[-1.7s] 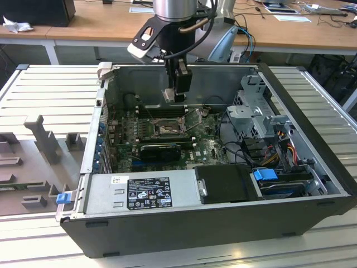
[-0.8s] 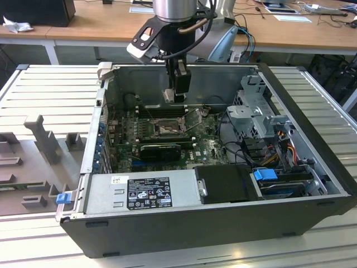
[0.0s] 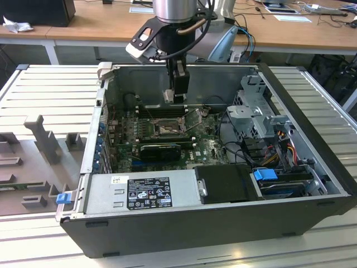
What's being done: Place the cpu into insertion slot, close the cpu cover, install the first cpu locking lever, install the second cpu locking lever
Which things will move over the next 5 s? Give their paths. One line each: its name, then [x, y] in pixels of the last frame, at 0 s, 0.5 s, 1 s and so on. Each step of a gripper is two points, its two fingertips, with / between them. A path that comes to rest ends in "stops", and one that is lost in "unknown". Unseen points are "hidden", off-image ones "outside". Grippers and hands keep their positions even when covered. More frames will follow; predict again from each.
square silver CPU: [175, 96] [175, 96] [175, 97] [175, 97] [175, 98] [175, 99] [175, 101] [174, 102] stops
gripper: [178, 103]/[175, 91] [178, 104]/[175, 92] [177, 104]/[176, 92] [177, 105]/[176, 93] [177, 106]/[175, 94] [177, 107]/[175, 95] [177, 108]/[175, 96] [177, 109]/[175, 97] stops

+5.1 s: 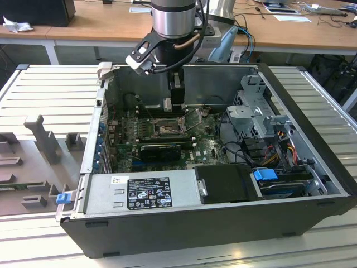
square silver CPU: [174, 104] [174, 106] [174, 107] [174, 108] [173, 111] [173, 114] [172, 118] [171, 120] [170, 122] [169, 124] [169, 125]
gripper: [176, 112]/[175, 100] [176, 113]/[175, 101] [176, 114]/[175, 102] [176, 115]/[174, 103] [175, 118]/[174, 106] [174, 122]/[173, 110] [174, 125]/[173, 113] [172, 127]/[171, 116] [171, 129]/[170, 117] [171, 131]/[169, 120] [170, 133]/[169, 122]

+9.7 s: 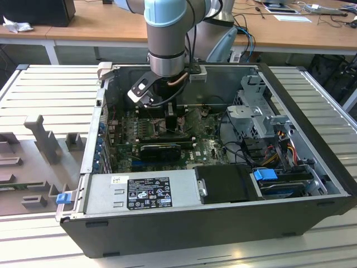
gripper: [171, 133]/[169, 120] [171, 130]/[170, 122] [170, 126]/[170, 125] [170, 125]/[170, 125] [170, 124]/[170, 124] [171, 124]/[171, 124] [173, 123]/[173, 123] [173, 122]/[173, 122] [173, 121]/[173, 121] [173, 119]/[173, 119] [174, 118]/[174, 118]

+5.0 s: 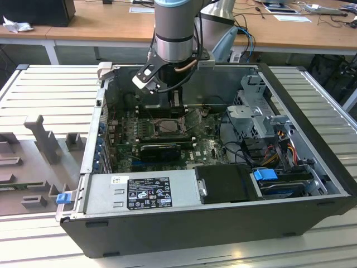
gripper: [174, 118]/[174, 118] [175, 116]/[175, 116] [176, 116]/[176, 116] [177, 114]/[177, 114] [180, 114]/[180, 114] [184, 114]/[184, 114] [187, 114]/[187, 113] [191, 114]/[191, 113] [194, 113]/[194, 113] [202, 113]/[202, 113] [209, 113]/[209, 113]

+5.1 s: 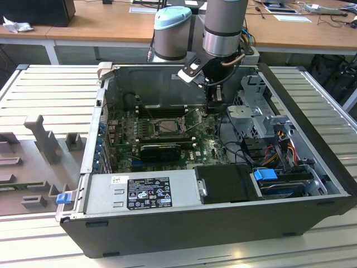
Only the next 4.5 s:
metal CPU cover frame: [191, 119] [191, 119] [191, 119] [191, 119] [191, 119] [189, 118] [185, 117] [181, 116] [175, 121] [169, 126]
gripper: [209, 114]/[209, 114] [208, 115]/[208, 115] [207, 116]/[207, 115] [206, 116]/[206, 116] [204, 116]/[204, 116] [201, 116]/[201, 116] [195, 116]/[195, 116] [189, 116]/[189, 116] [182, 117]/[182, 117] [180, 119]/[180, 119]

